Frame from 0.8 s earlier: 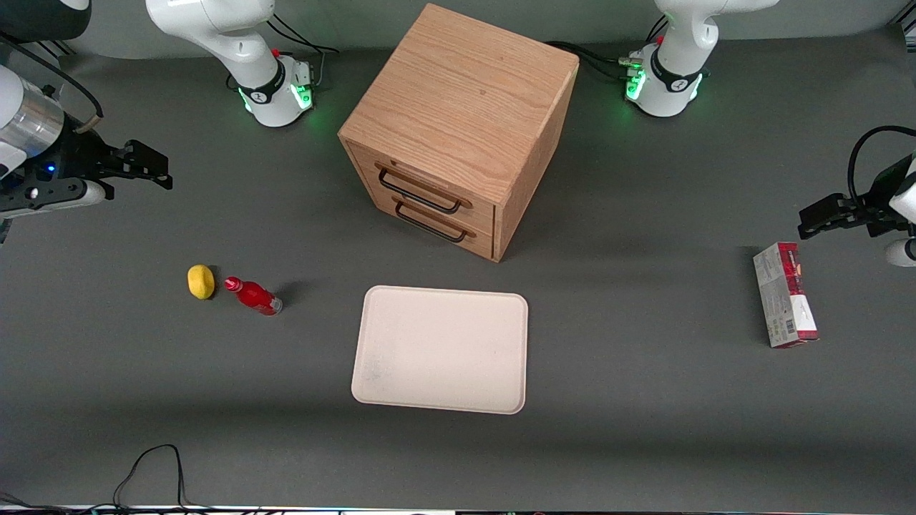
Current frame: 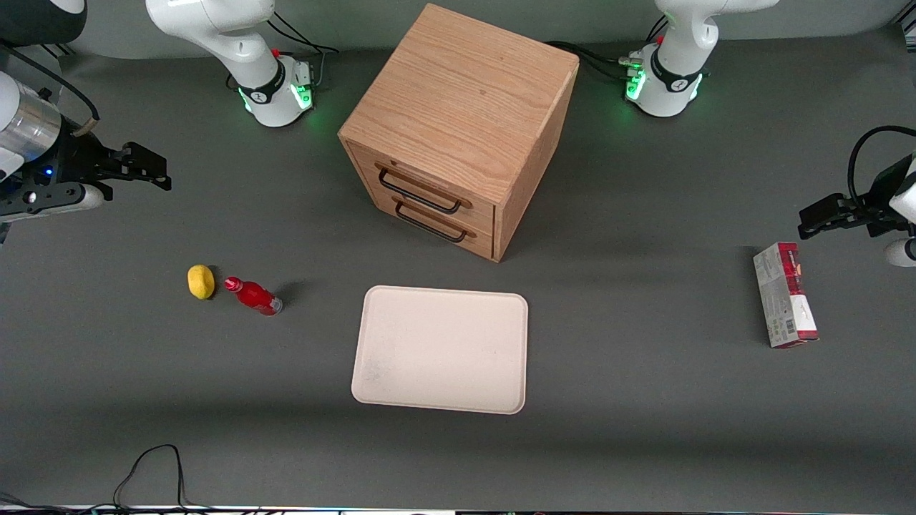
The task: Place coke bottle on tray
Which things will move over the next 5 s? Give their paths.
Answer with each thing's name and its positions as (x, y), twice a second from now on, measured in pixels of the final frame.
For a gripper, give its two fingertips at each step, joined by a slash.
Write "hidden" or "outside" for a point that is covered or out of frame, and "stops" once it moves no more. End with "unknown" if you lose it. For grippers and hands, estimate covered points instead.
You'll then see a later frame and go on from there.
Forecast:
red coke bottle: (253, 296) (253, 296) (253, 296) (253, 296) (253, 296) (253, 296) (253, 296) (253, 296) (250, 292) (223, 279) (196, 270)
gripper: (115, 196)/(168, 186) (134, 254)/(187, 247) (137, 267)/(190, 261) (176, 284)/(222, 278) (212, 290)/(253, 284) (223, 287)/(263, 280) (223, 286)/(261, 279) (232, 286)/(246, 284) (232, 286)/(246, 284) (177, 257)/(193, 254) (155, 258)/(173, 256)

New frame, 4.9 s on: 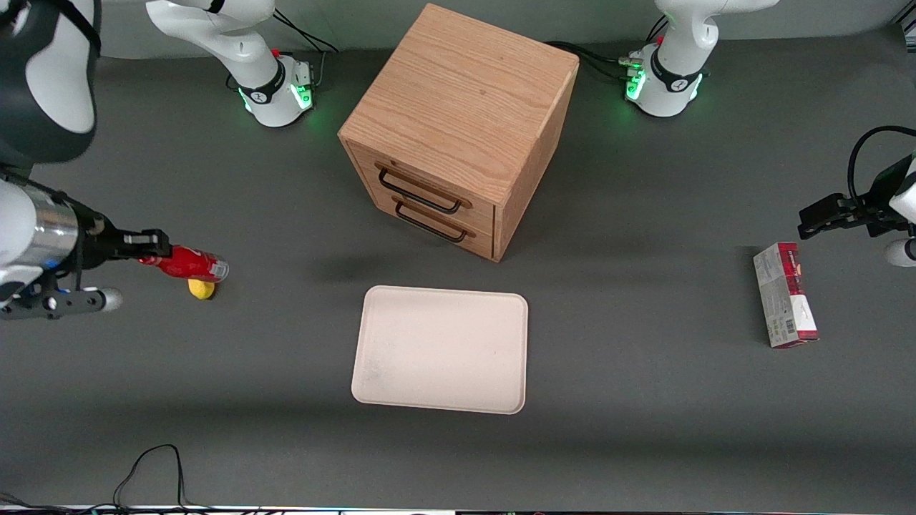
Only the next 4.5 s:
red coke bottle: (186, 263) (254, 309) (308, 340) (360, 368) (369, 373) stops
gripper: (151, 252)/(170, 251) (217, 298)/(234, 300) (329, 350)/(343, 354) (350, 356)/(364, 360) (352, 359)/(366, 363) (343, 357)/(374, 365) (336, 355)/(378, 367) (334, 356)/(377, 368) (270, 324)/(316, 328) (172, 227)/(221, 224)

